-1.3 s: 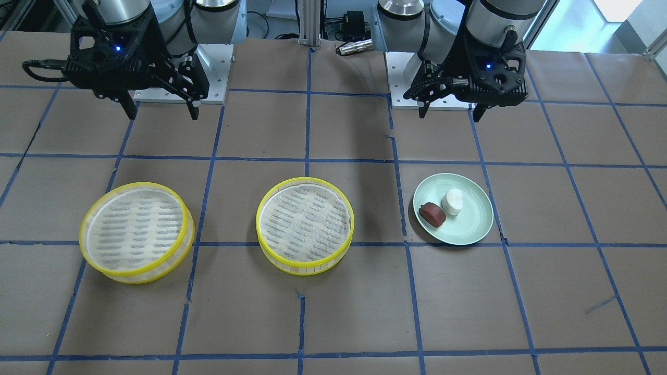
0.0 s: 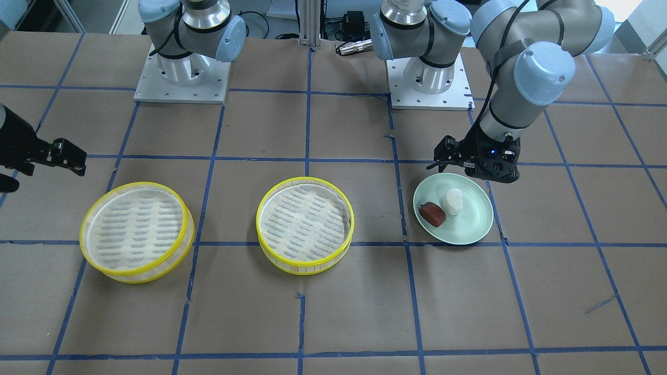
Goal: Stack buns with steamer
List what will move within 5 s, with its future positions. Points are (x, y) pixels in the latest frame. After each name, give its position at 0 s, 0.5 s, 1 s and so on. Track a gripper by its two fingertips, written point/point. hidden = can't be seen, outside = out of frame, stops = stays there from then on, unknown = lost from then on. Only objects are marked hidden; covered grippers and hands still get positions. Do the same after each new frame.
yellow-rimmed steamer basket: (137, 232) (137, 232) (137, 232) (139, 229) (143, 224) (148, 218) (199, 215) (256, 212) (302, 210) stops
white bun: (453, 201) hidden hidden hidden hidden (304, 247) hidden hidden hidden hidden hidden
brown bun: (432, 215) (432, 215) (432, 215) (432, 215) (432, 215) (432, 215) (432, 215) (432, 215) (434, 214) (441, 209) (446, 204)
robot's left gripper: (481, 175)/(442, 168) (473, 201)/(441, 196) (466, 202)/(450, 199) (435, 194)/(433, 194) (345, 194)/(343, 194) (349, 211)/(315, 211) (442, 219)/(403, 214) (452, 205)/(418, 200) (446, 205)/(423, 202) (444, 211)/(441, 211) (448, 194)/(445, 194)
robot's right gripper: (84, 171)/(36, 171) (100, 213)/(62, 214) (100, 224)/(83, 224) (95, 226)/(92, 227) (83, 226)/(80, 226) (89, 216)/(85, 216) (183, 214)/(179, 214) (243, 203)/(240, 203) (253, 204)/(250, 204) (257, 204)/(253, 204) (261, 206)/(247, 206)

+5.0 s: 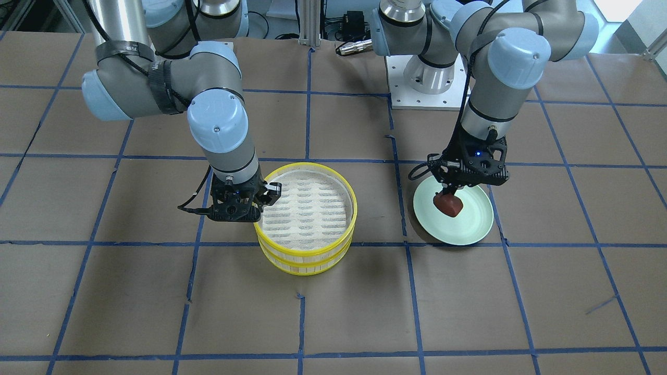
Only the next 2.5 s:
brown bun: (448, 204) (392, 202) (336, 200) (283, 198) (271, 198) (271, 198)
robot's left gripper: (448, 194)/(445, 194) (393, 191)/(391, 190) (346, 199)/(324, 198) (384, 185)/(338, 178) (476, 131)/(424, 123) (499, 114)/(445, 107)
robot's right gripper: (260, 206)/(248, 206) (247, 183)/(202, 180) (216, 114)/(163, 111) (207, 107)/(154, 106) (204, 110)/(152, 108) (197, 111)/(145, 109)

